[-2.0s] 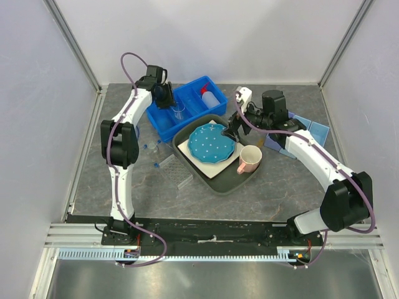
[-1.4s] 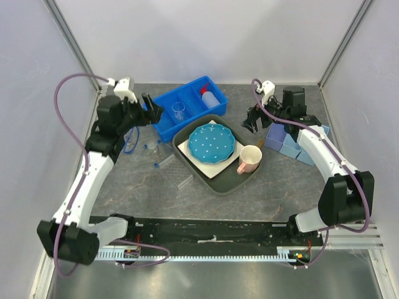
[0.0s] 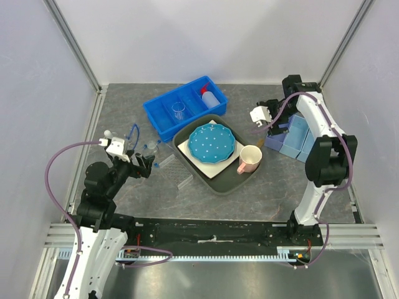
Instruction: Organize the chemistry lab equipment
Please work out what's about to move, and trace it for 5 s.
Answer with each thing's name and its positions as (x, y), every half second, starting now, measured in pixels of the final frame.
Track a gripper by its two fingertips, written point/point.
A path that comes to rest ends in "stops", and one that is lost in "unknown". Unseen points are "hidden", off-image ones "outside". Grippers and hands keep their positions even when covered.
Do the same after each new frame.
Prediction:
test tube brush: (260, 145) (260, 145) hidden hidden (251, 141) (243, 140) (233, 139) (222, 138) (216, 137) (216, 137) (187, 127)
robot's left gripper: (134, 150)/(154, 155) (134, 149)/(153, 154) (134, 149)/(153, 154) (134, 149)/(153, 154) (134, 149)/(153, 154) (134, 149)/(153, 155) (143, 149)/(161, 157) (176, 153)/(185, 156) (203, 156)/(215, 156) (218, 154)/(218, 154) (192, 142)/(192, 142)
robot's right gripper: (271, 134)/(264, 115) (264, 145)/(254, 130) (262, 151)/(254, 139) (260, 151)/(254, 140) (256, 144)/(256, 144) (255, 123)/(255, 123) (252, 91)/(252, 91) (219, 126)/(219, 126) (214, 132)/(214, 132) (214, 131)/(214, 131) (216, 141)/(221, 134)

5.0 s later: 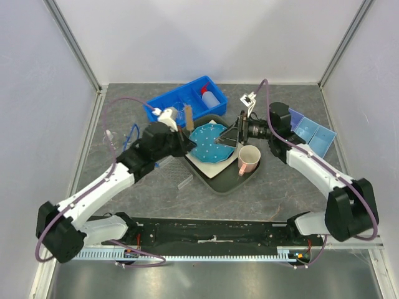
test tube brush: (190, 128) (161, 110) (163, 110) (164, 116) stops
robot's left gripper: (196, 144)/(196, 144) (166, 117)/(166, 117) (169, 121)/(169, 121) (166, 123)/(167, 123) (161, 120)/(168, 116) (137, 128)/(155, 127) (138, 152)/(155, 151) (130, 150)/(149, 149) (108, 151)/(130, 145) (91, 153)/(113, 143) (89, 154)/(111, 143)
robot's right gripper: (215, 141)/(220, 135) (233, 142)/(238, 130) (233, 143)/(238, 130) (233, 143)/(238, 130) (233, 144)/(238, 130) (234, 150)/(239, 134) (237, 154)/(241, 137) (227, 154)/(233, 137) (162, 166)/(168, 148) (150, 158)/(163, 144) (148, 156)/(162, 144)

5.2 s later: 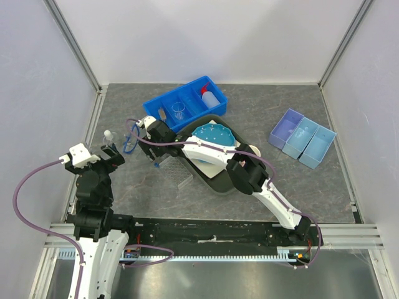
small glass jar: hidden hidden hidden (160, 135) (226, 118) (284, 116) (287, 123) (285, 126) (286, 125) hidden hidden
robot's left gripper: (89, 154)/(112, 143) (89, 154)/(112, 143) (90, 153)/(113, 143) (90, 153)/(113, 143) (91, 153)/(113, 143) (92, 152)/(115, 142) (93, 151)/(116, 142) (95, 151)/(117, 142) (105, 148)/(127, 142) (116, 142)/(138, 137) (105, 142)/(125, 134)
robot's right gripper: (148, 155)/(161, 144) (150, 155)/(160, 146) (151, 155)/(159, 148) (146, 142)/(154, 135) (224, 109)/(234, 104) (294, 112)/(305, 111) (284, 124)/(294, 123) (280, 126)/(292, 123) (283, 121)/(297, 116) (268, 123)/(279, 112) (259, 138)/(264, 128)

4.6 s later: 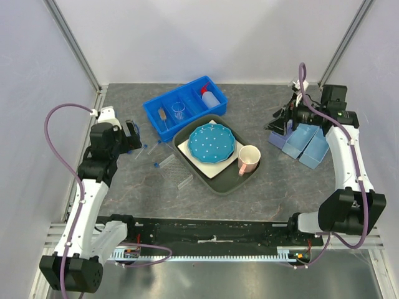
robot's left gripper: (116, 140)/(138, 135) (103, 141)/(121, 132) (101, 136)/(118, 124) (105, 143)/(121, 132) (105, 146)/(121, 135) (107, 148)/(122, 139) (106, 147)/(121, 139) (104, 149)/(120, 140) (113, 151)/(129, 142) (160, 165)/(177, 165) (183, 195)/(200, 201)
robot's right gripper: (265, 126)/(273, 115) (260, 137)/(264, 127) (260, 136)/(263, 126) (259, 136)/(263, 127) (259, 136)/(263, 127) (259, 136)/(263, 127) (259, 136)/(263, 127) (258, 136)/(263, 127) (257, 137)/(261, 128) stops

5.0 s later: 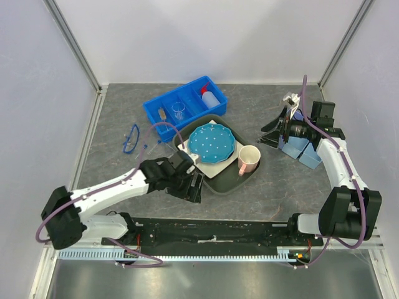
robot's left gripper: (183, 195)/(199, 200) (187, 193)/(203, 199) (188, 193)/(204, 200) (186, 194)/(204, 203) (187, 187)/(204, 198) (143, 153)/(164, 155) (128, 155)/(150, 154) stops
robot's right gripper: (256, 139)/(261, 129) (256, 144)/(261, 133) (256, 151)/(260, 139) (253, 166)/(256, 150) (251, 183)/(246, 161) (221, 200)/(208, 180) (199, 203)/(185, 185) (203, 204)/(190, 187) (203, 204)/(192, 188) (198, 202)/(188, 185) (231, 135)/(234, 117)

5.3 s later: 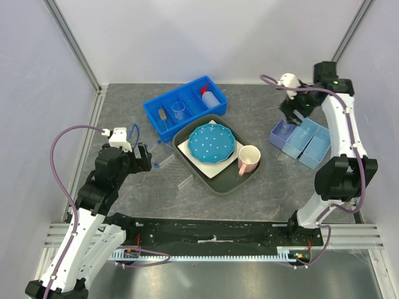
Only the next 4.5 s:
robot's left gripper: (128, 154)/(150, 154) (129, 155)/(151, 154) (130, 154)/(152, 154) (130, 154)/(152, 154) (131, 154)/(152, 155) (131, 155)/(152, 155) (130, 155)/(152, 155) (131, 155)/(152, 155) (132, 154)/(153, 154) (124, 143)/(137, 140)
robot's right gripper: (287, 121)/(297, 106) (299, 133)/(309, 121) (299, 140)/(309, 128) (298, 141)/(309, 130) (297, 142)/(309, 129) (297, 141)/(309, 129) (298, 135)/(310, 123) (289, 123)/(302, 108) (250, 135)/(262, 118) (244, 155)/(250, 139)

